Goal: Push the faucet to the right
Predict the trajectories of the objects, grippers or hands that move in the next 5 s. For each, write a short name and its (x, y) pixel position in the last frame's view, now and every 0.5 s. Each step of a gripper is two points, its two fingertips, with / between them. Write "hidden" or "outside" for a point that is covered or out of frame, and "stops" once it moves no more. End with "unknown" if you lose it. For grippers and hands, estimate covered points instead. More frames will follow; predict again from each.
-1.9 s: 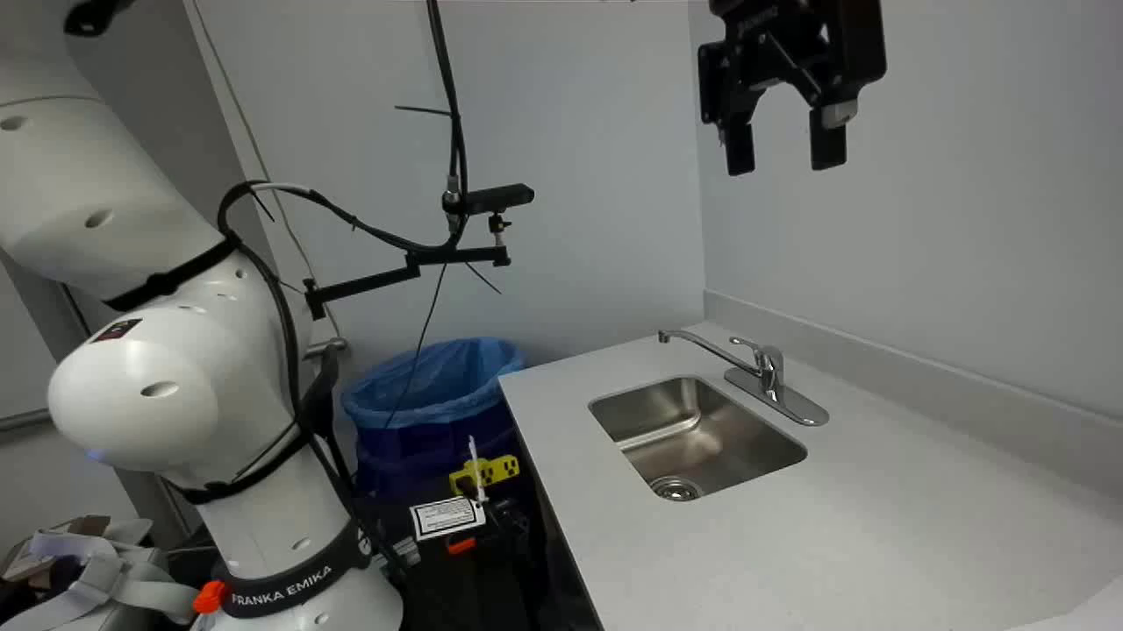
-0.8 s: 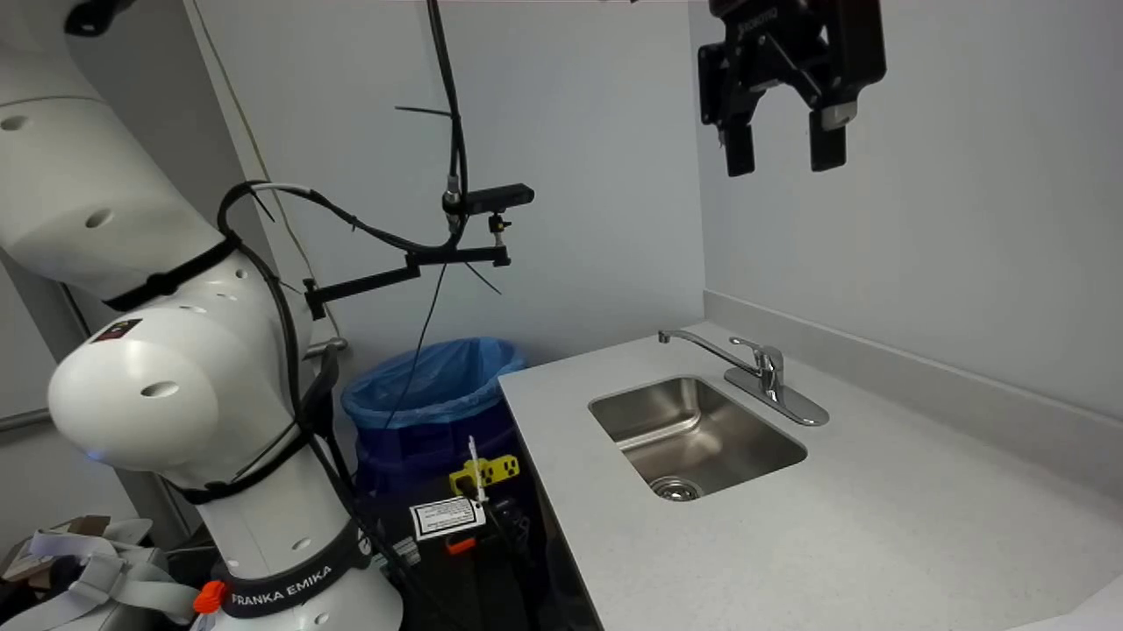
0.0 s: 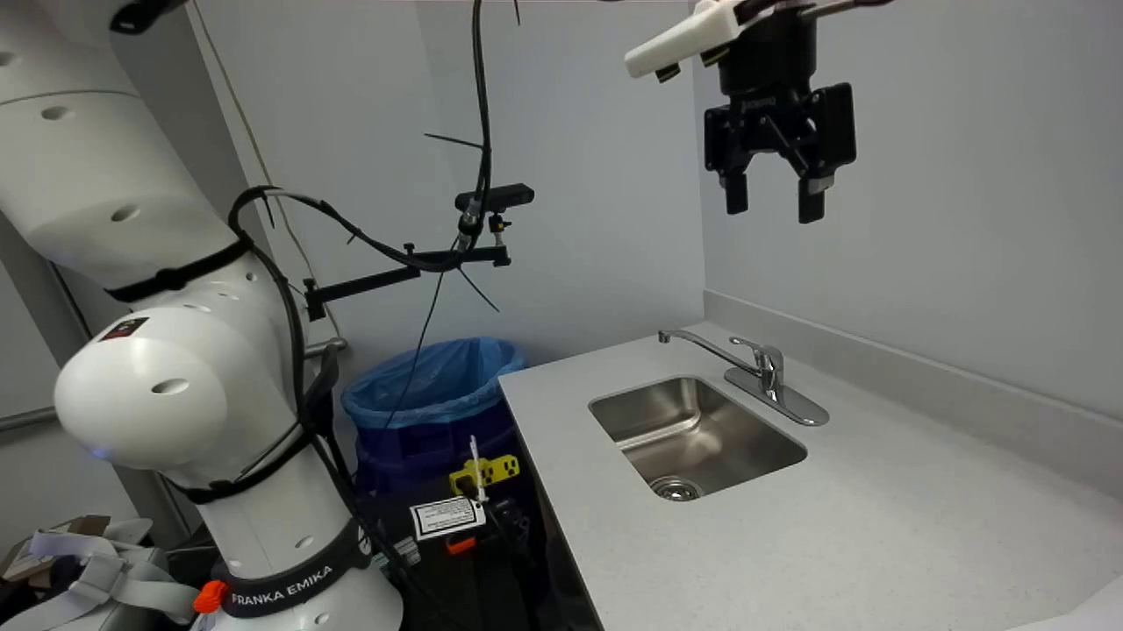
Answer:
gripper: (812, 220)/(743, 214) (777, 236)/(718, 229) (751, 250)/(695, 244) (750, 254)/(694, 247) (723, 273)/(672, 266) (707, 287)/(665, 278) (701, 300)/(665, 287) (702, 301)/(666, 288) (686, 319)/(655, 303) (681, 321)/(656, 302) (693, 328)/(671, 307)

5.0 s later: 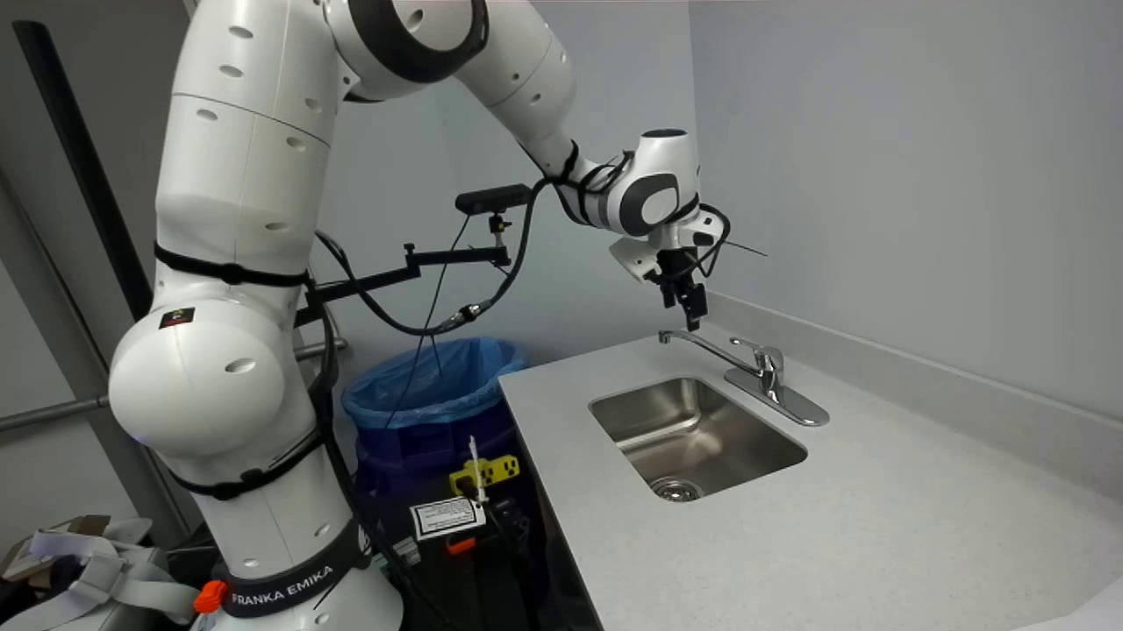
gripper: (693, 328)/(671, 307) (699, 342)/(679, 320) (702, 355)/(683, 333) (701, 357)/(682, 334) (701, 362)/(682, 339) (709, 372)/(690, 348) (746, 379)/(727, 352) (777, 384)/(758, 354) (739, 366)/(720, 340) (713, 365)/(695, 340) (709, 377)/(690, 353)

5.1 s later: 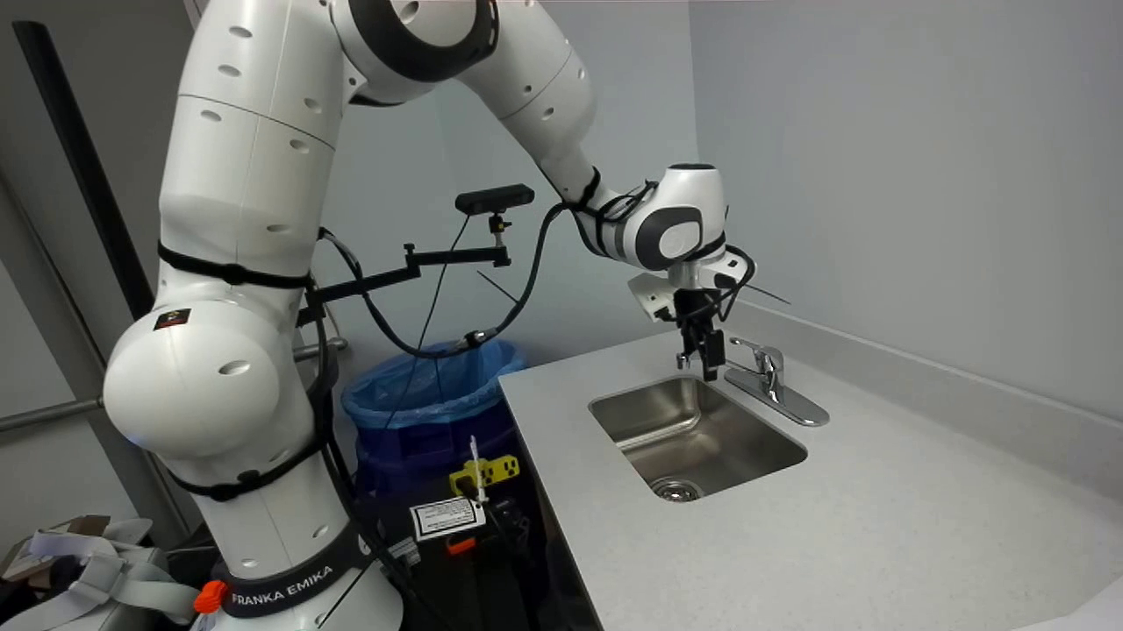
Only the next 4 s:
chrome faucet spout: (719, 361) (721, 362) (736, 368) (754, 372) (769, 373) (784, 375) stops
gripper: (710, 379)/(691, 354) (719, 385)/(700, 360) (733, 392)/(715, 366) (767, 401)/(749, 372) (803, 396)/(786, 366) (818, 347)/(800, 319) (762, 299)/(746, 273) (719, 278)/(706, 251) (709, 278)/(696, 252)

